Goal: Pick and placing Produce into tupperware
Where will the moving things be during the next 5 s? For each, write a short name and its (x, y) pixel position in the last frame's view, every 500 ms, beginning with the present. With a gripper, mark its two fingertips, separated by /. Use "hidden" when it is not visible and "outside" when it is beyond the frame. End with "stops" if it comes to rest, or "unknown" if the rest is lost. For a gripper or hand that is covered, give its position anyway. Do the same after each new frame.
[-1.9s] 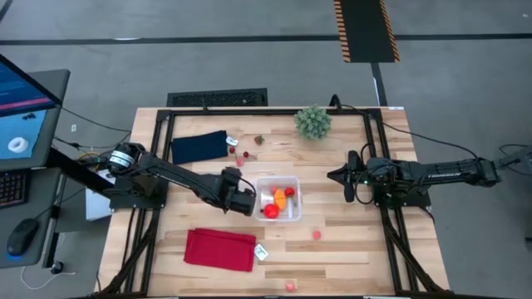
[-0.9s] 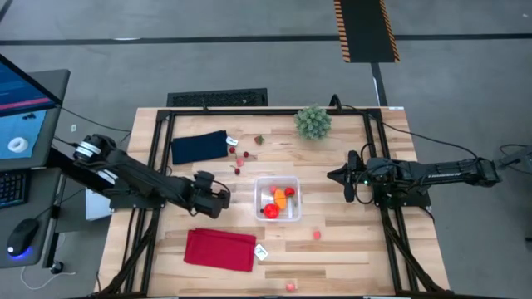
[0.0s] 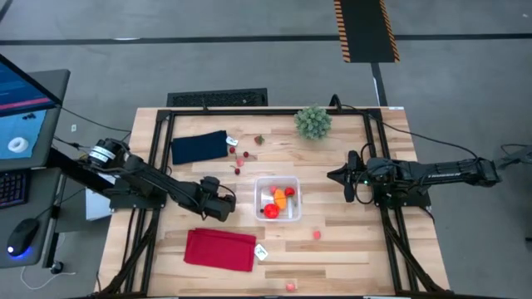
robot's left gripper: (214, 198)/(231, 201) (216, 199)/(228, 201) (222, 201)/(228, 202) (223, 201)/(225, 201) (227, 200)/(229, 201) (241, 196)/(243, 197) (262, 196)/(264, 197) (271, 200)/(273, 201) (265, 196)/(271, 202) (249, 188)/(254, 191) (236, 178)/(241, 179)

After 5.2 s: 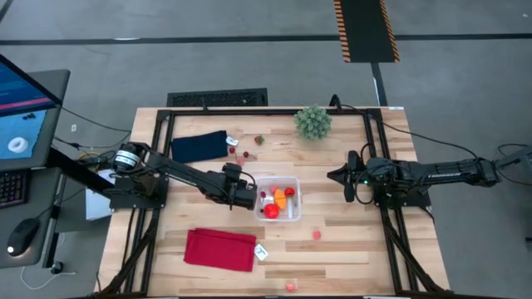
robot's left gripper: (233, 179)/(241, 181) (229, 176)/(243, 179) (229, 175)/(244, 176) (230, 172)/(245, 172) (231, 170)/(245, 171) (234, 170)/(241, 171) (237, 173)/(240, 173) (242, 177)/(245, 177) (253, 184)/(256, 186) (262, 195)/(264, 197) (263, 197)/(265, 199)

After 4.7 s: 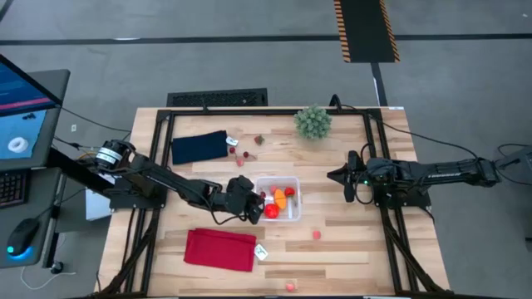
robot's left gripper: (263, 198)/(265, 200) (264, 195)/(267, 198) (264, 191)/(271, 199) (265, 178)/(271, 186) (242, 177)/(245, 186) (224, 177)/(225, 185) (222, 178)/(223, 185) (220, 177)/(222, 184) (218, 179)/(220, 186) stops
robot's right gripper: (327, 176)/(328, 174) (327, 176)/(328, 174) (327, 176)/(328, 174) (327, 176)/(328, 174) (327, 176)/(328, 174) (327, 176)/(328, 174) (327, 176)/(328, 174) (327, 175)/(327, 173) (329, 195)/(328, 192) (333, 214)/(331, 211) (321, 217)/(320, 214)

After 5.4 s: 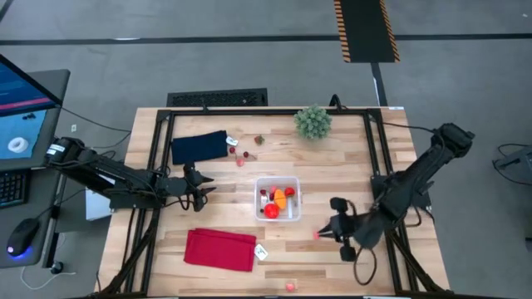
robot's right gripper: (319, 235)/(319, 232) (319, 235)/(320, 228) (317, 236)/(320, 221) (316, 237)/(319, 222) (312, 236)/(314, 222) (313, 235)/(315, 226) (314, 234)/(315, 229) (303, 240)/(303, 235) (289, 214)/(289, 209) (284, 199)/(285, 192) (283, 211)/(285, 198)

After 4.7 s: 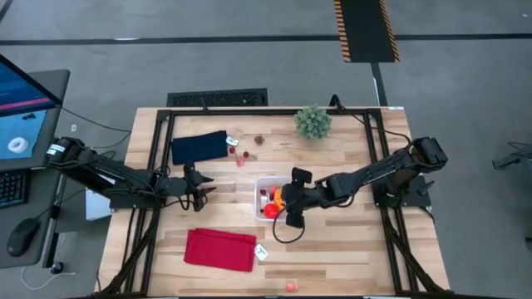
robot's right gripper: (282, 204)/(284, 193) (285, 221)/(287, 208) (301, 253)/(300, 240) (298, 279)/(297, 264) (296, 290)/(293, 271) (295, 288)/(294, 269) (300, 292)/(298, 272) (301, 295)/(299, 276) (297, 294)/(295, 275) (292, 296)/(290, 276) outside/(287, 281)

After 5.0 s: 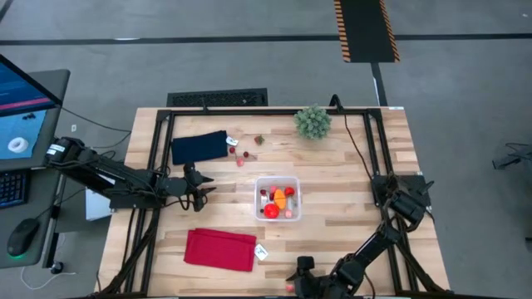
small pink fruit: (290, 287) (290, 288) (289, 288) (288, 284) hidden hidden hidden hidden hidden (265, 188) (265, 188)
robot's right gripper: outside/(287, 281) (289, 296)/(288, 284) (289, 293)/(288, 286) (286, 284)/(286, 277) (278, 248)/(278, 241) (268, 198)/(270, 192) (265, 185)/(266, 180) (262, 183)/(264, 176) (273, 193)/(278, 181) (289, 205)/(294, 193) (304, 222)/(311, 211)

